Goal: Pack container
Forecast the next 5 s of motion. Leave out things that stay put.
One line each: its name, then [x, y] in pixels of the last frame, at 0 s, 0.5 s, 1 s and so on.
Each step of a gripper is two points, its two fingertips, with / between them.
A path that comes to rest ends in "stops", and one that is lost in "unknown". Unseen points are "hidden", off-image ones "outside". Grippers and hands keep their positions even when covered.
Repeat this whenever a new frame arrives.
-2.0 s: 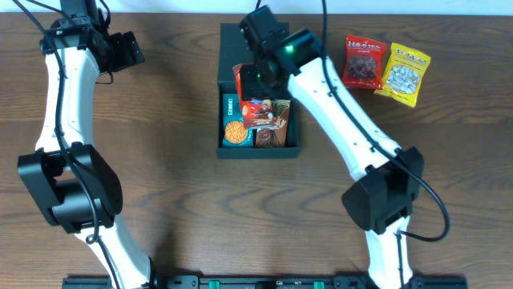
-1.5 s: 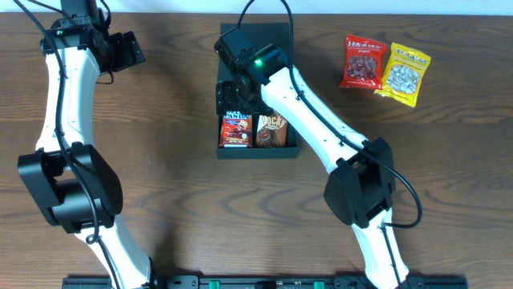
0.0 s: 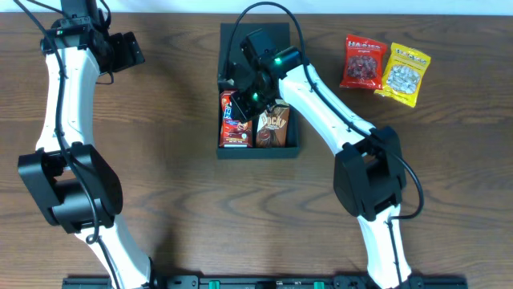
robot's right gripper: [232, 118]/[232, 118] [231, 119]/[231, 119] [229, 120]/[229, 120] [228, 115]/[228, 115] [229, 113]/[229, 113] [325, 38]/[325, 38] [360, 58]/[390, 59] [360, 67]/[386, 71] [363, 66]/[378, 70] [360, 65]/[380, 71] [364, 67]/[364, 67]

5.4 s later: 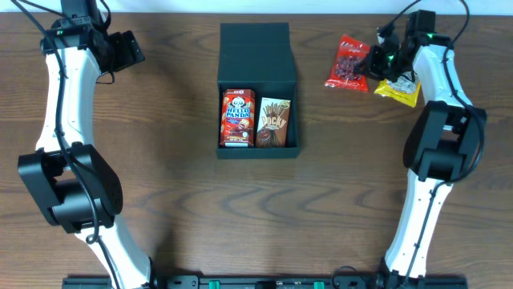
red Hacks candy bag: [351, 63] [310, 77] [285, 98] [277, 114] stops
robot's right gripper: [355, 70]/[355, 70] [315, 72]/[315, 72] [292, 104]/[292, 104] [273, 113]/[282, 114] [280, 104]/[291, 105] [279, 122]/[279, 122] [283, 135]/[283, 135] [281, 110]/[281, 110] [391, 50]/[391, 50] [410, 74]/[427, 83] [414, 79]/[433, 92]

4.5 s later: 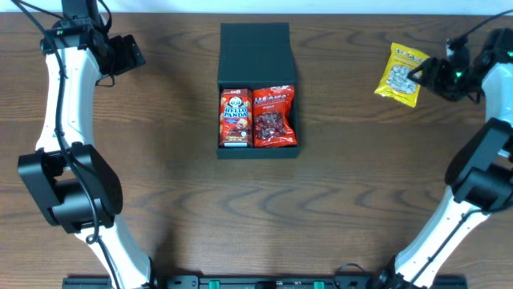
yellow Hacks candy bag: [403, 75] [403, 75] [403, 75] [396, 71] [362, 58] [335, 62] [317, 78] [299, 95] [288, 104] [277, 112] [273, 116]
robot's right gripper: [408, 75]/[427, 86] [414, 78]/[433, 91] [406, 76]/[420, 88] [406, 75]/[406, 75] [380, 57]/[380, 57] [324, 48]/[324, 48] [312, 70]/[312, 70] [306, 96]/[306, 96] [278, 111]/[278, 111] [270, 110]/[297, 114] [291, 92]/[291, 92]

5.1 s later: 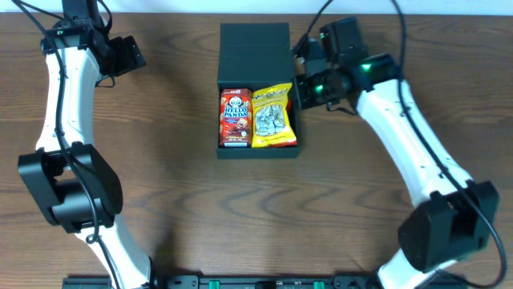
red Hello Panda box: [236, 118] [236, 118] [236, 118] [236, 118] [236, 118] [236, 118] [236, 118] [236, 118] [236, 119] [237, 124] [238, 129]
yellow Hacks candy bag: [273, 116] [275, 117] [275, 117] [274, 117] [273, 116] [273, 116] [273, 116] [273, 116] [274, 118] [275, 125] [276, 131]
dark green box with hinged lid: [257, 91] [257, 91] [257, 91] [257, 91] [257, 91] [257, 91] [257, 91] [257, 91] [258, 92] [259, 98] [261, 103]
robot's left gripper: [102, 75]/[137, 61] [103, 78]/[138, 63] [103, 78]/[138, 63] [103, 78]/[138, 63] [106, 78]/[142, 62] [151, 62]/[152, 62] [191, 69]/[192, 69] [211, 74]/[212, 74] [219, 74]/[220, 74] [223, 80]/[224, 79] [224, 92]/[225, 91]
robot's right gripper: [286, 98]/[286, 98] [278, 123]/[278, 123] [285, 124]/[285, 124] [288, 136]/[288, 136] [287, 118]/[287, 118] [319, 70]/[319, 70] [306, 71]/[306, 71] [299, 78]/[299, 78] [296, 76]/[296, 76] [291, 86]/[291, 86] [291, 98]/[291, 98]

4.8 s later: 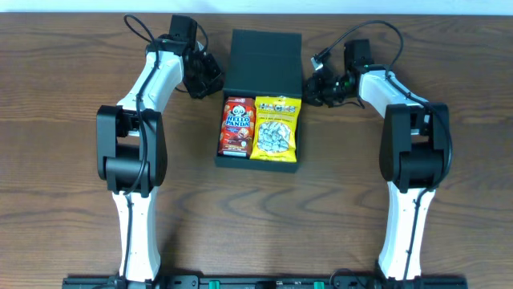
red Hello Panda box: [237, 127] [239, 132] [239, 131] [239, 131] [238, 131] [237, 133] [234, 136] [232, 139] hidden hidden hidden
yellow Hacks candy bag: [276, 129] [277, 132] [277, 131] [277, 129] [276, 128] [275, 131] [273, 137] [271, 143] hidden hidden hidden
dark green box with hinged lid: [261, 101] [261, 105] [261, 104] [261, 102] [259, 99] [259, 96] [260, 93] [261, 90] [258, 118] [253, 154] [253, 152]
robot's left gripper: [224, 87]/[225, 86] [224, 94]/[225, 93] [218, 77]/[218, 77] [217, 83]/[218, 82] [217, 81]/[217, 81] [220, 71]/[221, 71] [225, 68]/[225, 67] [229, 63]/[229, 62] [226, 56]/[226, 56] [219, 75]/[220, 75] [227, 76]/[228, 76]
robot's right gripper: [291, 96]/[291, 96] [290, 98]/[290, 98] [292, 92]/[292, 92] [292, 85]/[292, 85] [287, 83]/[287, 83] [286, 81]/[286, 81] [285, 81]/[285, 81] [284, 69]/[284, 69] [287, 48]/[287, 48] [279, 51]/[279, 51] [283, 51]/[283, 51]

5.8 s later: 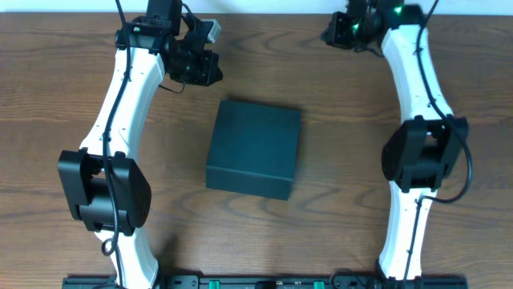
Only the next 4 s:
robot's left gripper: [220, 76]/[221, 76] [224, 79]/[225, 79] [236, 90]/[236, 90] [247, 112]/[247, 113] [250, 132]/[251, 132] [252, 132]/[252, 133] [255, 121]/[256, 122] stops
robot's right gripper: [324, 36]/[324, 36] [383, 22]/[383, 22] [338, 120]/[338, 120] [299, 150]/[299, 150] [297, 151]/[297, 151] [294, 140]/[294, 140] [293, 126]/[293, 126] [324, 136]/[324, 136] [296, 176]/[296, 176]

